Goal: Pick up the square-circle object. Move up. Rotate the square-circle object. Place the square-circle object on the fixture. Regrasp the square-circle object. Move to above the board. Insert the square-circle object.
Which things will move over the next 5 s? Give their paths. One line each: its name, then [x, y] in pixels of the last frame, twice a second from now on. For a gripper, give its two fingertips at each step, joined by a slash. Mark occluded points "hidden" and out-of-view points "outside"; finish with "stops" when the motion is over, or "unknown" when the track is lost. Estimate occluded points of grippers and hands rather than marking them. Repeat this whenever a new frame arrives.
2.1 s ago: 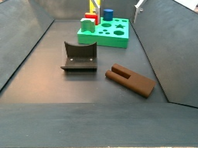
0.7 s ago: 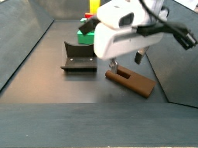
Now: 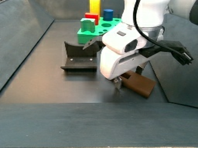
brown square-circle two-pronged block: [131, 80] [131, 80] [133, 79] [136, 79] [136, 76] [140, 68] [130, 47] [130, 45] [131, 44] [129, 45] [128, 46]
gripper: [119, 86]/[136, 76] [120, 86]/[137, 76] [125, 83]/[133, 79] [128, 82]/[136, 78] [128, 82]/[136, 77] [131, 72]/[139, 68] [123, 52]/[132, 49] [122, 48]/[132, 46] [122, 47]/[133, 47] [122, 46]/[134, 48] [122, 45]/[133, 49]

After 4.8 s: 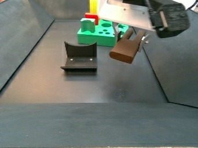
brown square-circle two-pronged block: [128, 46] [129, 45] [129, 45] [130, 45] [130, 45] [130, 45] [130, 46] [130, 45] [130, 48] [128, 57] [125, 67]
gripper: [122, 45]/[133, 49] [123, 44]/[132, 50] [125, 44]/[131, 50] [126, 44]/[129, 50] [128, 44]/[127, 50] [130, 45]/[125, 49] [132, 45]/[123, 49] [133, 46]/[122, 47] [133, 47]/[122, 47] [131, 59]/[121, 59] [129, 69]/[119, 69]

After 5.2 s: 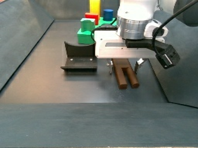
gripper: [132, 71]/[114, 72] [135, 64]/[112, 64] [139, 52]/[113, 51] [138, 48]/[115, 52] [135, 46]/[118, 55] [131, 45]/[122, 57] [127, 44]/[126, 58] [123, 44]/[131, 58] [119, 44]/[135, 57] [116, 46]/[138, 56] [115, 47]/[140, 54]

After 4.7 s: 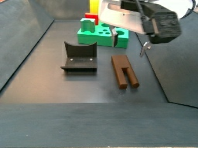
brown square-circle two-pronged block: [124, 71] [124, 71] [124, 71] [124, 71] [124, 71] [126, 65] [127, 57] [129, 44] [130, 32] [130, 19] [118, 19]
gripper: [116, 46]/[139, 55] [114, 48]/[140, 53] [114, 50]/[140, 51] [114, 60]/[138, 61] [113, 69]/[135, 70] [118, 69]/[128, 69] [120, 59]/[130, 60] [121, 45]/[133, 46] [124, 29]/[137, 30] [120, 22]/[132, 22] [107, 22]/[119, 21]

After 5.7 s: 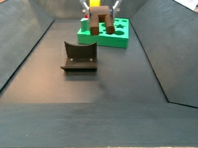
brown square-circle two-pronged block: [101, 19] [89, 15] [80, 14] [80, 15] [81, 37] [80, 46] stops
gripper: [94, 21]/[106, 21] [83, 16]/[95, 16] [74, 14]/[86, 14] [74, 16]/[86, 16] [75, 37]/[86, 36] [76, 48]/[85, 47] [71, 48]/[89, 48] [67, 37]/[90, 37] [64, 21]/[90, 21] [79, 22]/[104, 22] [93, 22]/[118, 22]

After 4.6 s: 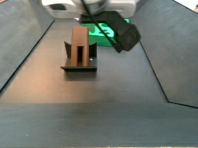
gripper: [81, 22]/[106, 22] [97, 25]/[122, 26] [102, 28]/[121, 32] [104, 29]/[120, 34] [106, 30]/[117, 35] [107, 31]/[113, 34] [107, 32]/[109, 33] [100, 32]/[100, 33] [93, 33]/[91, 33] [87, 33]/[85, 33] [81, 33]/[79, 33]

